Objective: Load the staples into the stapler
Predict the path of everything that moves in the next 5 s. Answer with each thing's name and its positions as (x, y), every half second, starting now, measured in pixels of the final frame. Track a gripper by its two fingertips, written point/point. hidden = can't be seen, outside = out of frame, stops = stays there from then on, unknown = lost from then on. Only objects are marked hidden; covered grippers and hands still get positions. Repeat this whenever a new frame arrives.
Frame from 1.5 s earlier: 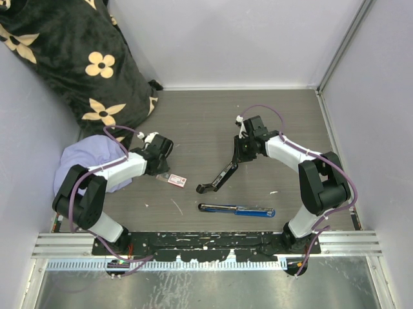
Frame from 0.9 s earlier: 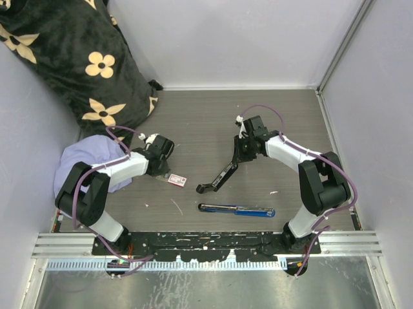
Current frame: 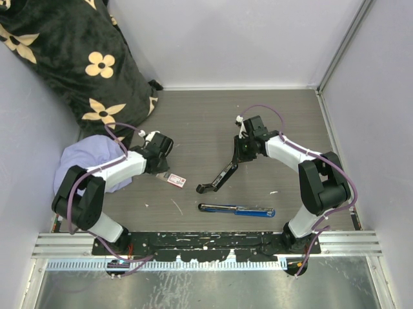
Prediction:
robot's left gripper: (160, 170)/(162, 169) (169, 162)/(172, 162) (206, 162)/(208, 162) (223, 173)/(225, 174) (227, 169)/(229, 170) (228, 168)/(230, 169) stops

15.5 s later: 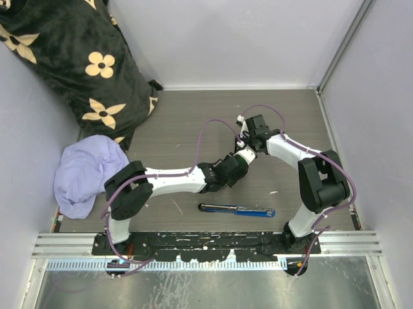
robot's left gripper: (227, 169)/(234, 175) (227, 170)/(232, 175) (229, 170)/(233, 175) (230, 169)/(232, 172) (229, 168)/(232, 172) (229, 169)/(231, 171) (228, 171)/(230, 173) (232, 175)/(233, 177) (229, 177)/(230, 179) (224, 149)/(226, 151) (192, 154)/(194, 155)

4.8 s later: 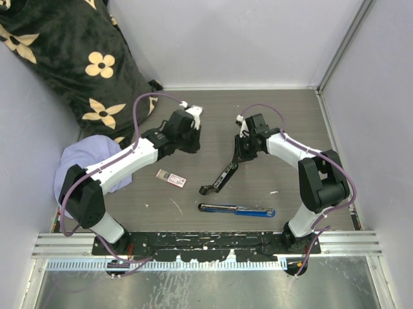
robot's left gripper: (197, 146)/(200, 147) (195, 162)/(197, 163) (194, 163)/(198, 165) (189, 161)/(198, 165) (192, 166)/(197, 167) (194, 166)/(196, 167) (214, 162)/(216, 162) (226, 167)/(228, 168) stops

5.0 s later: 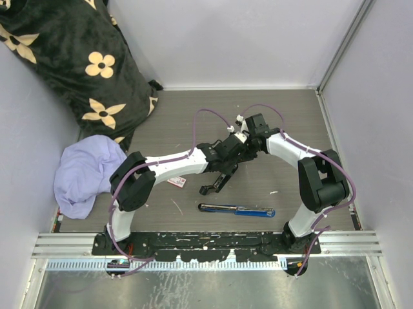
robot's left gripper: (227, 168)/(229, 169) (228, 168)/(230, 169) (227, 167)/(229, 168) (226, 166)/(229, 168) (225, 166)/(229, 168) (223, 166)/(229, 169) (220, 157)/(229, 160) (220, 153)/(227, 154) (223, 165)/(229, 165) (224, 168)/(230, 167) (225, 169)/(230, 169)

